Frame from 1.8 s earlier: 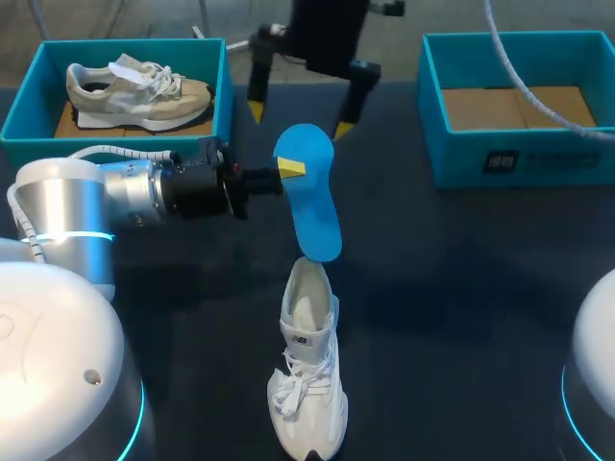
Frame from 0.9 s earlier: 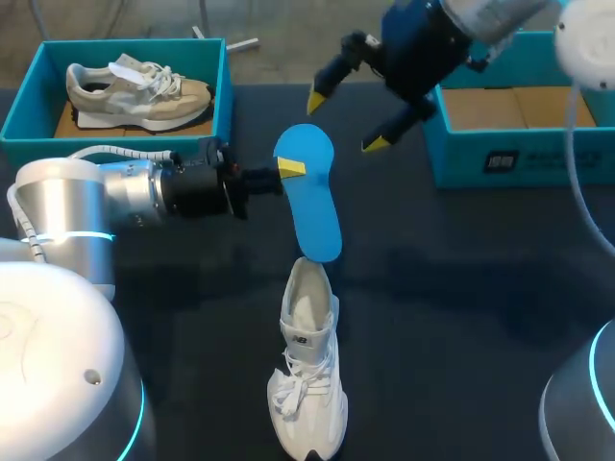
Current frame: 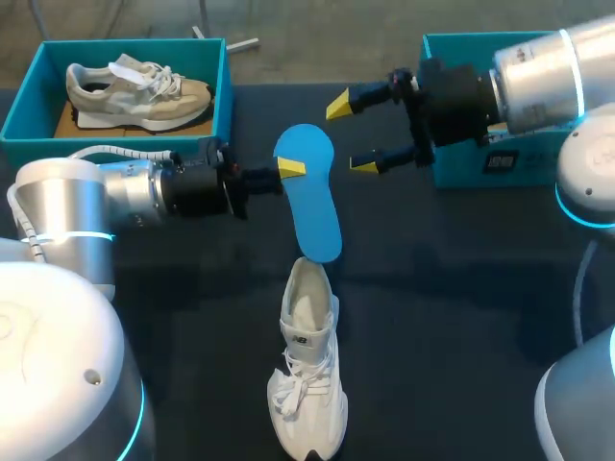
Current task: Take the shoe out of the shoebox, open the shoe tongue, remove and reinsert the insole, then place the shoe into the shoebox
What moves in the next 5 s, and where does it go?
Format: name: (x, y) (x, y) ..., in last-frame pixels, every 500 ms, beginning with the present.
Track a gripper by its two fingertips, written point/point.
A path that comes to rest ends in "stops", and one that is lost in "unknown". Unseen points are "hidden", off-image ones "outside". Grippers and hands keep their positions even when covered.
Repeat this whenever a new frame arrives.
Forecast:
black and blue insole: (309, 189) (302, 173) (284, 154) (276, 124) (274, 112) (277, 119) (280, 127) (280, 134) (283, 144) (288, 145) (294, 141)
robot's left gripper: (305, 171)/(304, 168) (303, 168)/(303, 165) (282, 145)/(281, 143) (274, 129)/(274, 129) (274, 129)/(274, 131) (284, 128)/(284, 132) (280, 130)/(279, 133) (278, 126)/(277, 129) (281, 136)/(281, 138) (285, 136)/(285, 139) (290, 133)/(290, 136)
robot's right gripper: (328, 116)/(349, 161) (333, 114)/(345, 160) (333, 117)/(345, 163) (333, 117)/(345, 162) (333, 117)/(344, 162) (332, 117)/(344, 162) (333, 117)/(345, 162) (333, 117)/(345, 162) (333, 117)/(345, 162) (332, 117)/(343, 162) (308, 120)/(319, 167)

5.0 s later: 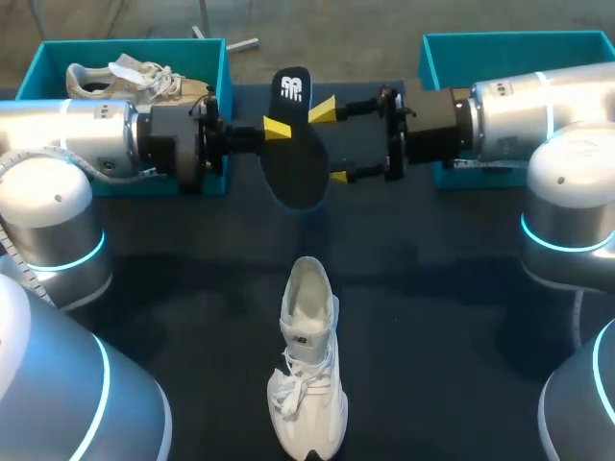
black and blue insole: (294, 141) (298, 139) (299, 139) (300, 142) (300, 149) (306, 151) (312, 154) (327, 158) (331, 159) stops
robot's left gripper: (290, 133)/(290, 136) (294, 130)/(294, 133) (295, 130)/(295, 133) (296, 132)/(296, 135) (296, 129)/(295, 142) (269, 135)/(255, 179) (254, 137)/(233, 180) (248, 157)/(219, 204) (248, 180)/(214, 230) (250, 177)/(215, 225) (251, 213)/(224, 261)
robot's right gripper: (308, 120)/(319, 167) (298, 144)/(301, 161) (298, 147)/(301, 161) (301, 151)/(303, 160) (302, 156)/(303, 158) (313, 165)/(314, 166) (316, 168)/(317, 169) (331, 176)/(331, 177) (336, 183)/(337, 184) (335, 181)/(335, 181) (336, 190)/(336, 189)

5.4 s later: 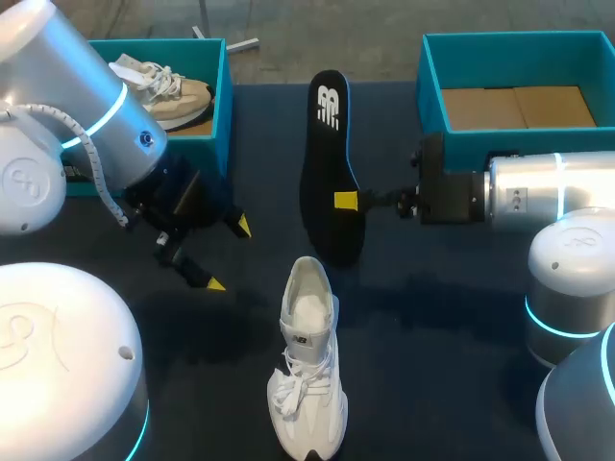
black and blue insole: (332, 172) (332, 174) (327, 188) (322, 200) (319, 205) (314, 212) (324, 220) (323, 221) (322, 221) (319, 219) (314, 217)
robot's left gripper: (244, 238)/(221, 286) (241, 248)/(222, 296) (240, 269)/(228, 316) (249, 271)/(237, 317) (258, 276)/(249, 322) (263, 279)/(253, 324) stops
robot's right gripper: (335, 201)/(336, 200) (336, 204)/(336, 203) (325, 226)/(325, 225) (325, 228)/(325, 228) (321, 235)/(321, 234) (315, 242)/(315, 241) (324, 250)/(325, 249) (327, 262)/(327, 261) (325, 257)/(326, 256) (320, 249)/(320, 249) (312, 241)/(313, 241)

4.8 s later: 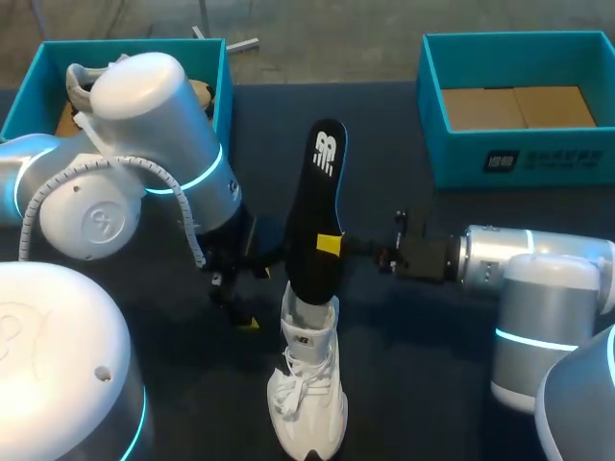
black and blue insole: (317, 215) (310, 220) (311, 229) (314, 237) (314, 239) (313, 240) (313, 242) (315, 248) (311, 245) (307, 241) (306, 236)
robot's right gripper: (317, 241)/(317, 241) (309, 246)/(310, 245) (310, 255)/(310, 255) (313, 264)/(313, 263) (312, 264)/(312, 264) (313, 266)/(314, 266) (313, 268)/(314, 268) (313, 273)/(313, 273) (310, 272)/(310, 271) (306, 265)/(306, 265) (307, 264)/(307, 263)

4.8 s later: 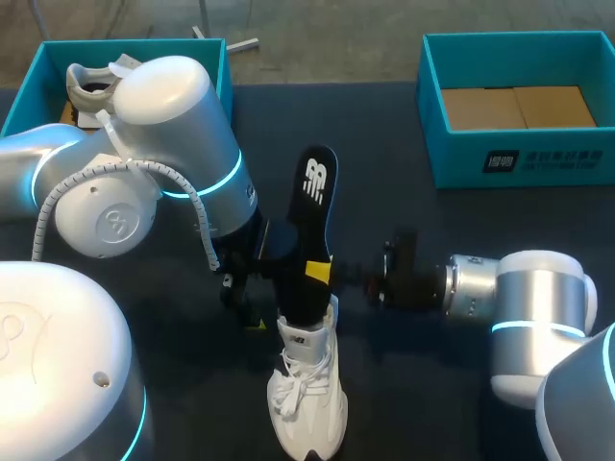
black and blue insole: (307, 238) (306, 231) (304, 239) (303, 255) (301, 264) (305, 273) (309, 279) (308, 278) stops
robot's right gripper: (306, 267)/(306, 266) (307, 261)/(307, 260) (306, 268)/(306, 267) (305, 284)/(305, 284) (303, 294)/(304, 293) (305, 302)/(306, 302) (310, 309)/(311, 308) (308, 307)/(309, 306) (305, 302)/(307, 299) (304, 299)/(306, 293) (297, 283)/(299, 278)

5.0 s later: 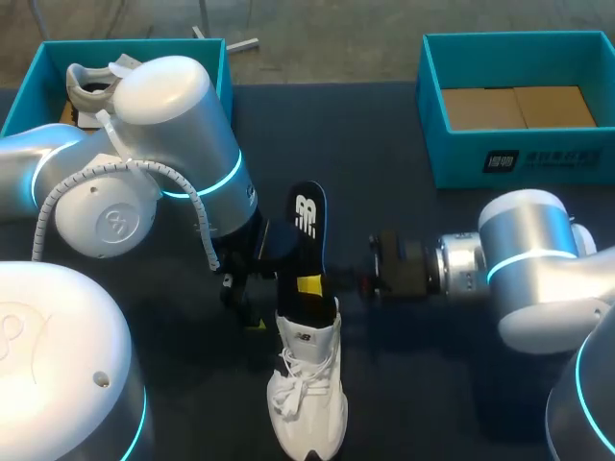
black and blue insole: (305, 274) (306, 280) (308, 287) (309, 296) (311, 302) (311, 302) (310, 302) (310, 303) (309, 308) (309, 321) (310, 322)
robot's right gripper: (297, 285)/(299, 279) (300, 273)/(301, 272) (302, 282)/(302, 281) (302, 299)/(303, 298) (303, 306)/(304, 305) (301, 301)/(303, 296) (299, 282)/(301, 278) (298, 272)/(299, 270) (297, 278)/(298, 278) (297, 296)/(298, 295) (297, 297)/(299, 294)

